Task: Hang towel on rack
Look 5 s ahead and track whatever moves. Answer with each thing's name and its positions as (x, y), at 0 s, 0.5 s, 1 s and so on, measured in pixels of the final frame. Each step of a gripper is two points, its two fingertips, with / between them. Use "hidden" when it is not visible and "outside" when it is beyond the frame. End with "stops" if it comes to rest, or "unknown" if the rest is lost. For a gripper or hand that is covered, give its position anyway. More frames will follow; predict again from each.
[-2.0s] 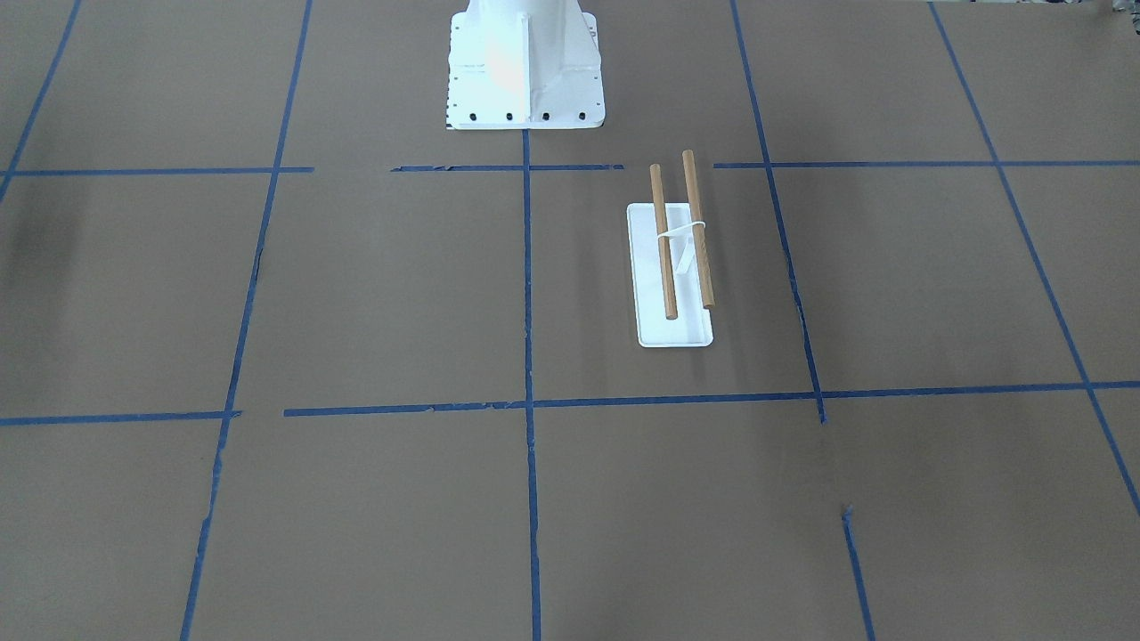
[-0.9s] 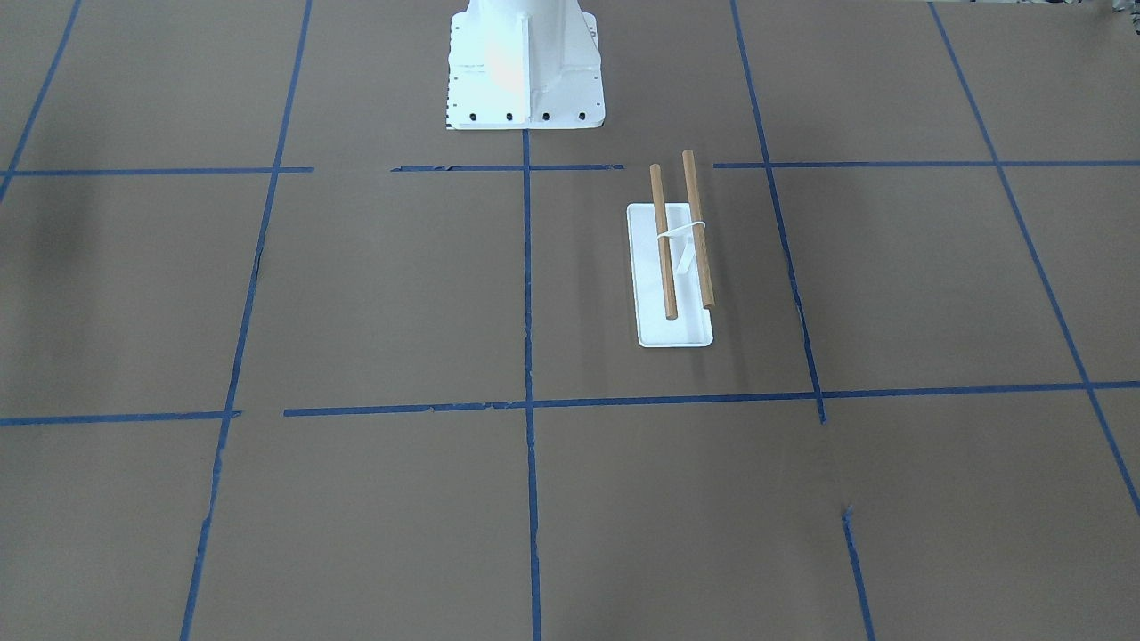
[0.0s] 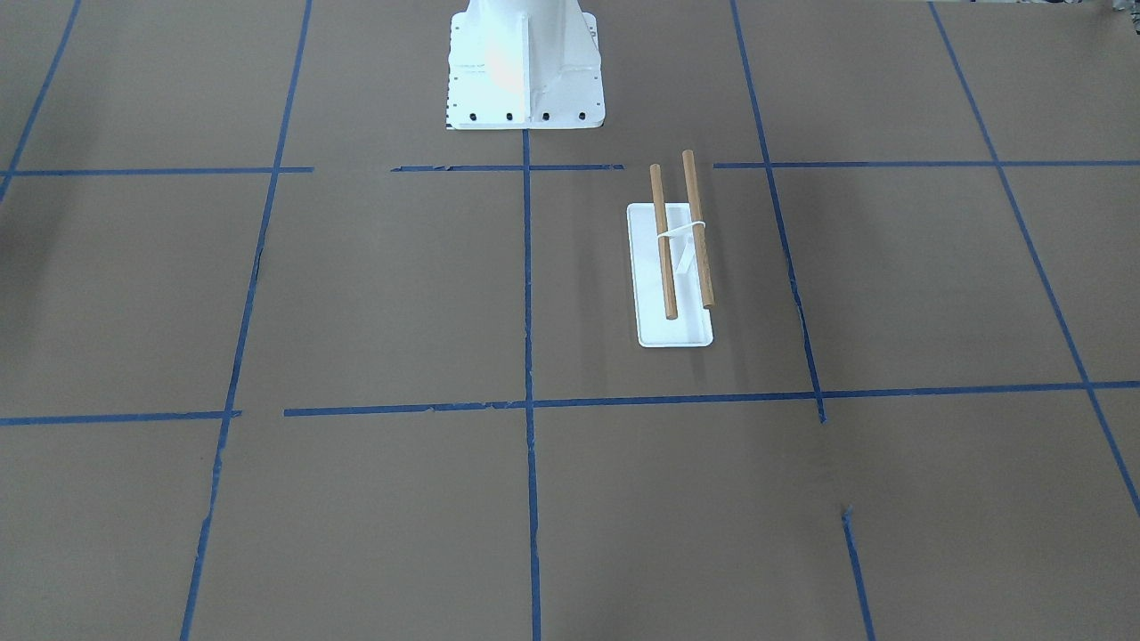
purple towel: hidden hidden hidden hidden hidden (23, 386) (175, 361) (348, 330) (443, 306) (479, 286) (515, 266)
robot's left gripper: outside outside outside outside outside outside (1069, 280)/(1005, 251) (869, 265)/(811, 252) (704, 258)/(647, 262) (640, 274)/(588, 292) (607, 262)/(555, 282)
robot's right gripper: outside outside outside outside outside outside (127, 319)/(125, 321) (329, 290)/(327, 292) (462, 236)/(460, 238) (508, 209)/(507, 211) (514, 206)/(513, 208)

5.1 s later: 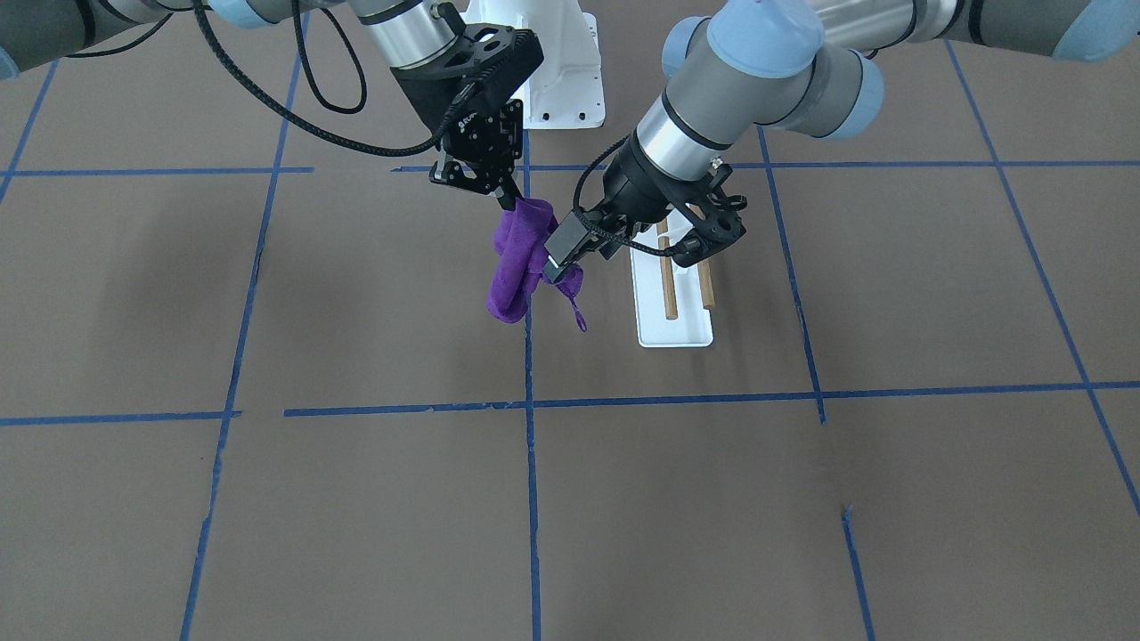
purple towel: (525, 260) (525, 259) (525, 257) (525, 258) (525, 262) (528, 266) (547, 276) (601, 266) (656, 256) (683, 255) (689, 256)
robot's left gripper: (599, 258)/(547, 278) (574, 256)/(536, 271) (563, 260)/(541, 268) (557, 266)/(556, 266) (560, 270)/(559, 270) (560, 270)/(559, 270) (568, 266)/(566, 267) (632, 247)/(631, 247) (708, 252)/(707, 252) (744, 263)/(743, 263) (757, 264)/(738, 265)
robot's right gripper: (515, 206)/(513, 208) (515, 206)/(514, 208) (516, 206)/(514, 207) (513, 206)/(511, 208) (501, 207)/(500, 208) (494, 207)/(492, 209) (474, 190)/(438, 226) (401, 208)/(343, 259) (337, 247)/(278, 299) (293, 275)/(231, 329) (286, 278)/(224, 332)

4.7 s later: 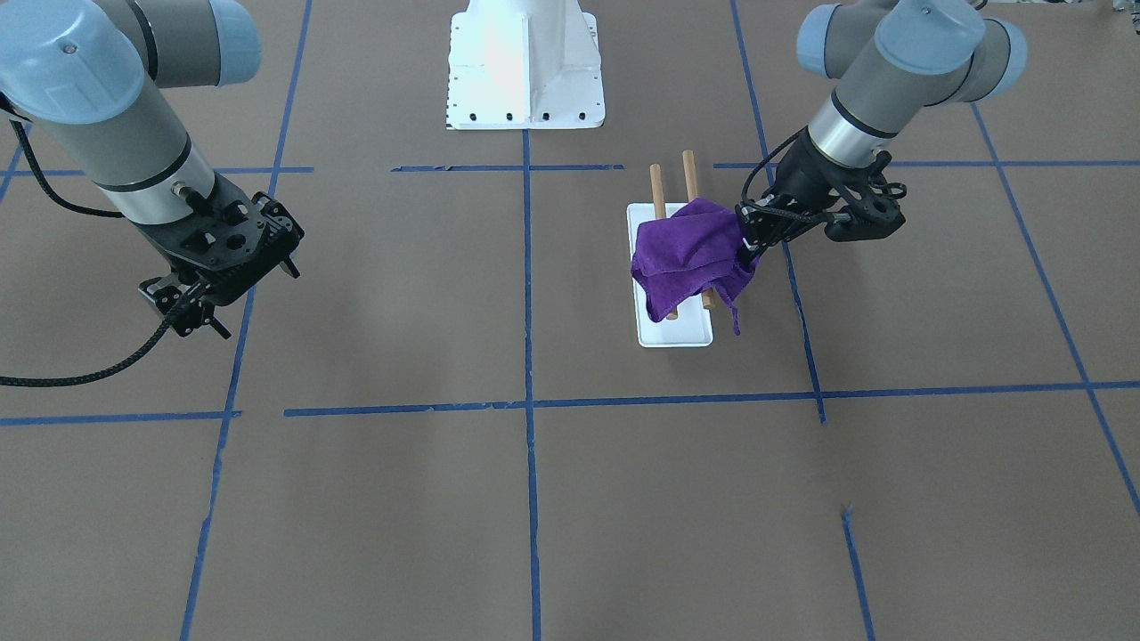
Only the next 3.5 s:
robot's left gripper: (750, 265)/(748, 265) (769, 260)/(728, 262) (783, 257)/(728, 259) (897, 274)/(832, 267) (1084, 282)/(1006, 261) outside outside outside
robot's right gripper: (288, 277)/(226, 332) (285, 278)/(223, 332) (276, 280)/(212, 334) (170, 290)/(91, 338) outside outside outside outside

